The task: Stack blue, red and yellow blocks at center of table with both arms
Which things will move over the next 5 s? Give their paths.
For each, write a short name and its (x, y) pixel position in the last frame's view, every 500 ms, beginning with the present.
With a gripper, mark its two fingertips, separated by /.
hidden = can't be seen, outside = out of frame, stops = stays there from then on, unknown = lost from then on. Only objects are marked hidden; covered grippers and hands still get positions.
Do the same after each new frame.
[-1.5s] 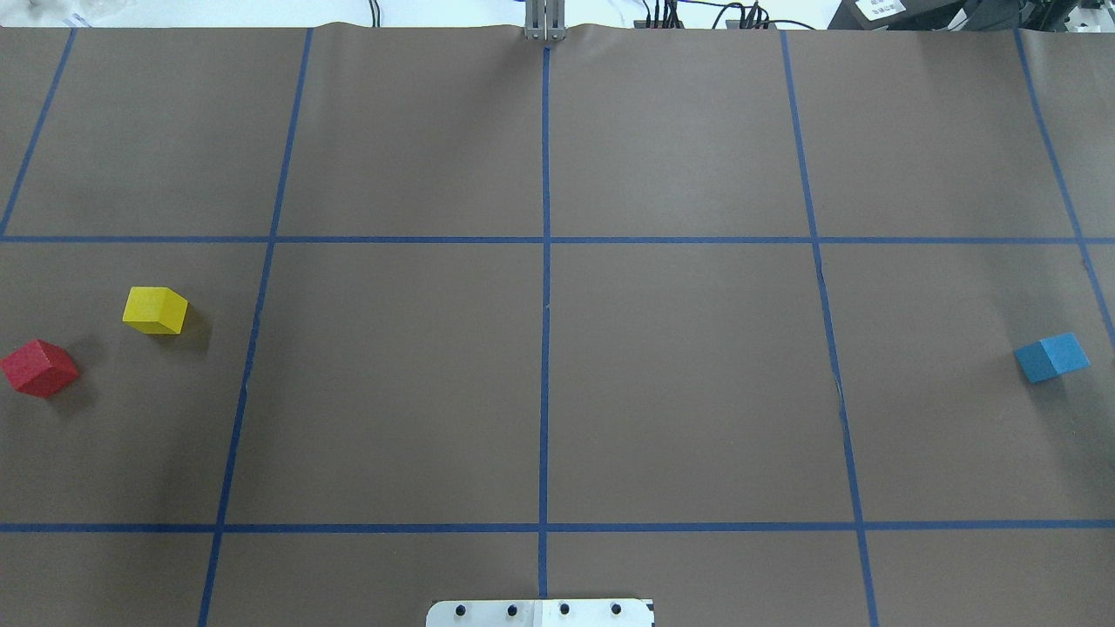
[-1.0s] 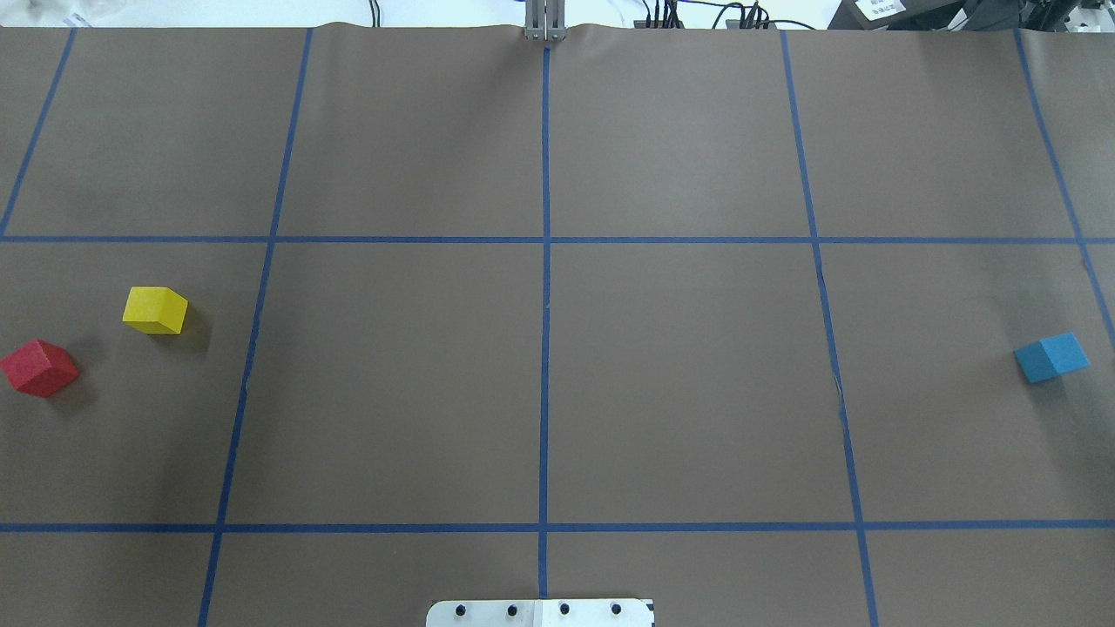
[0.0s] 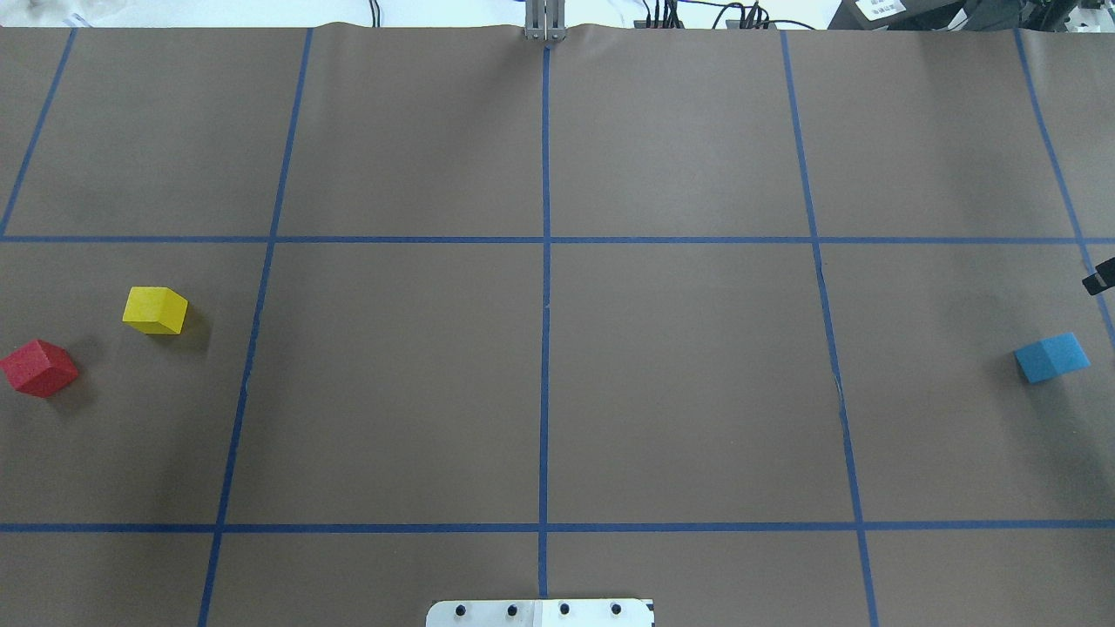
blue block: (1051, 357) (1051, 357) (1051, 357) (1051, 357) (997, 334) (864, 278) (666, 286) (580, 302) (552, 307) stops
robot's right gripper: (1094, 285)/outside (1049, 324)/(1108, 304) (1038, 349)/(1095, 330) (1035, 361)/(1086, 344) (1023, 347)/(1054, 336) (882, 264)/(918, 255) (640, 279)/(679, 278) (558, 295)/(595, 295) (535, 301)/(572, 301) (514, 291)/(573, 292) (559, 210)/(628, 218)

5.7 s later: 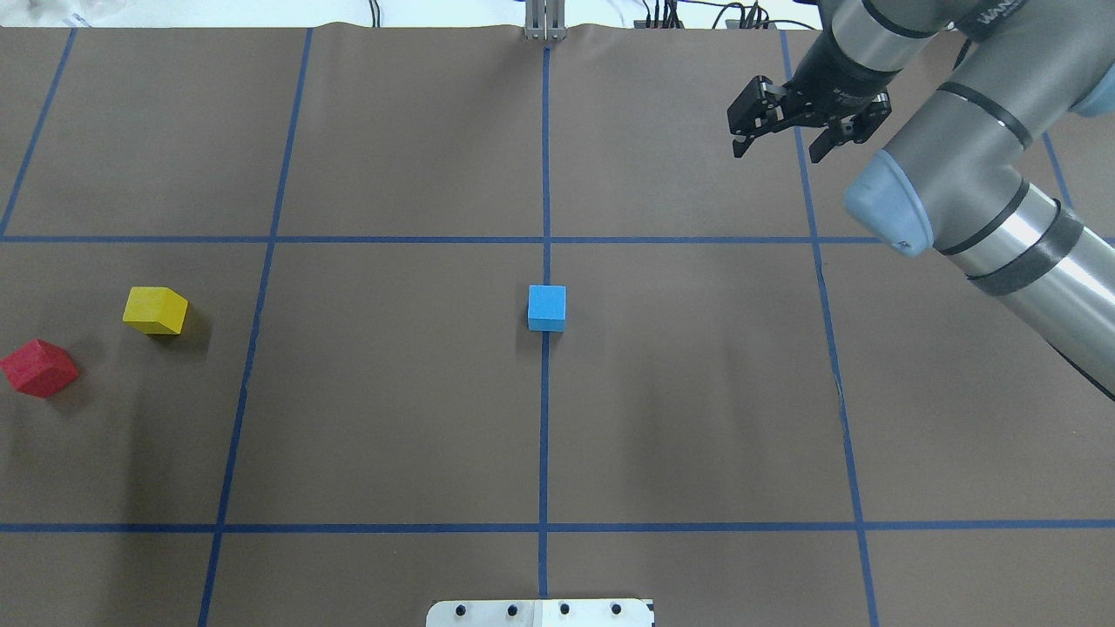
red block: (38, 367) (38, 367) (38, 367) (38, 367) (40, 338) (47, 295) (292, 267) (501, 282) (543, 280) stops
robot's left gripper: outside outside/(50, 337) outside/(63, 347) (2, 373)/(68, 348) (25, 364)/(65, 351) (28, 288)/(76, 283) (296, 254)/(342, 258) (498, 271)/(540, 276) (530, 272)/(570, 277) stops
robot's right gripper: (735, 152)/(805, 157) (777, 149)/(846, 150) (781, 150)/(850, 151) (776, 161)/(845, 161) (777, 165)/(846, 165) (789, 156)/(857, 157) (838, 153)/(906, 151) (878, 156)/(945, 153) stops

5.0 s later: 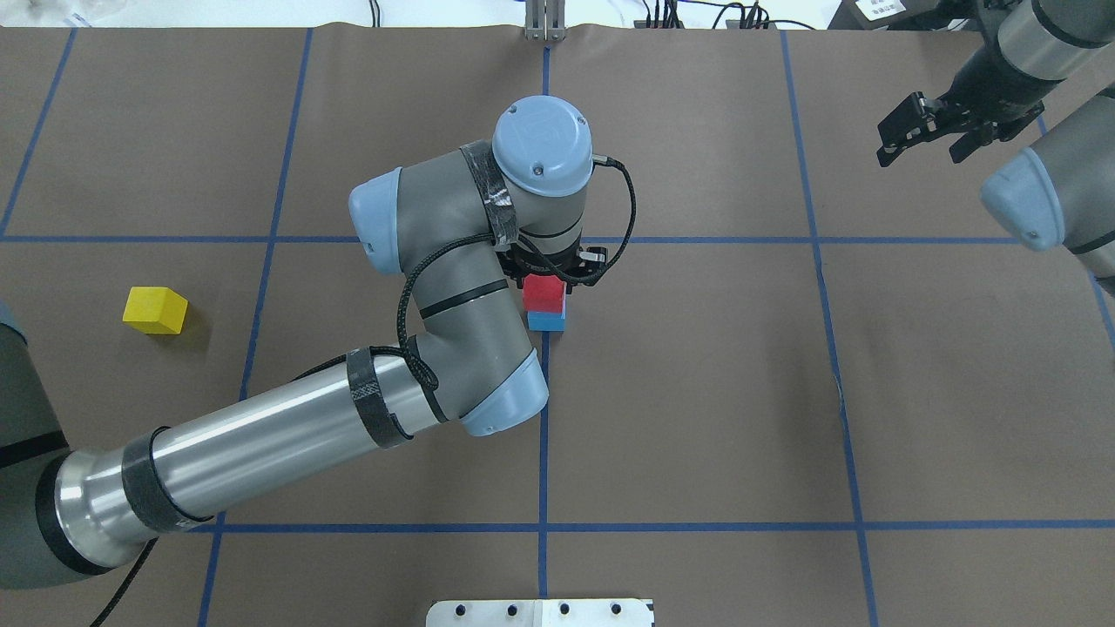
yellow block: (155, 310) (155, 310) (155, 310) (155, 310) (155, 310) (155, 310) (155, 310) (154, 308) (166, 285) (232, 218) (355, 232)
robot's left gripper: (527, 278)/(566, 283) (513, 257)/(581, 265) (332, 215)/(405, 233) (143, 277)/(212, 297) (110, 292)/(178, 309) (111, 294)/(178, 310) (120, 291)/(185, 307) (123, 294)/(185, 308) (140, 281)/(179, 289) (224, 200)/(271, 206) (411, 220)/(457, 223)

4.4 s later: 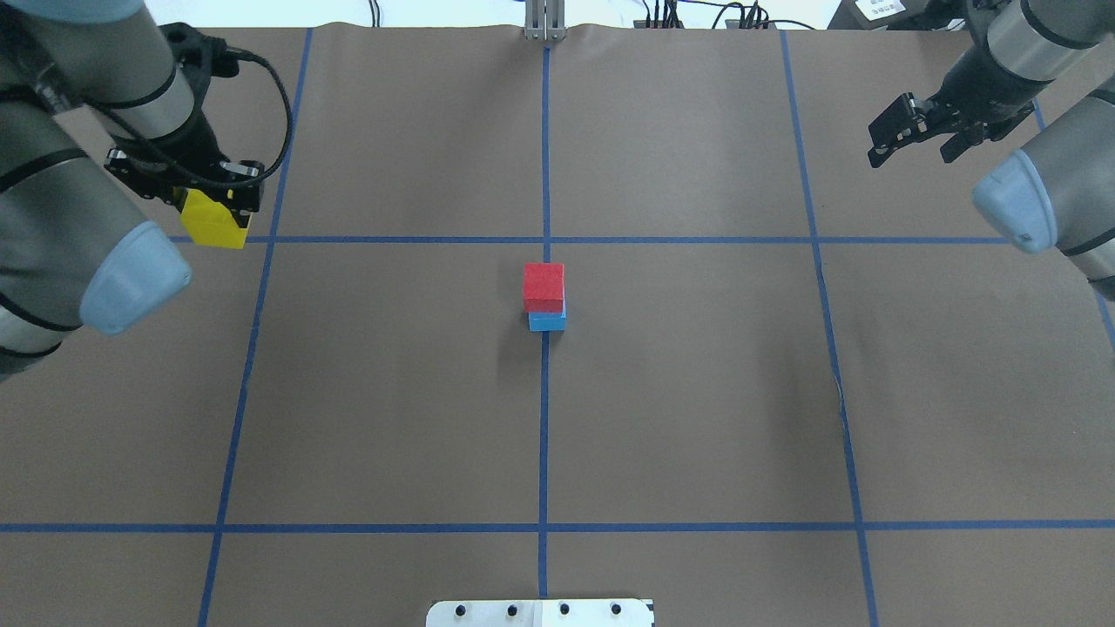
yellow block: (214, 216) (337, 230) (461, 244) (527, 255) (540, 263) stops
robot's left gripper: (205, 209)/(251, 216) (386, 212)/(432, 216) (490, 242)/(532, 244) (512, 256)/(553, 256) (521, 261)/(561, 261) (527, 262)/(567, 261) (511, 249)/(581, 249) (414, 190)/(498, 198) (107, 156)/(192, 175) outside outside
robot's right gripper: (874, 161)/(941, 157) (879, 163)/(946, 158) (880, 164)/(947, 159) (881, 164)/(948, 160) (882, 166)/(949, 161) (881, 166)/(948, 161) (881, 165)/(948, 161) (898, 160)/(965, 154) (960, 152)/(1029, 148) (1072, 173)/outside outside

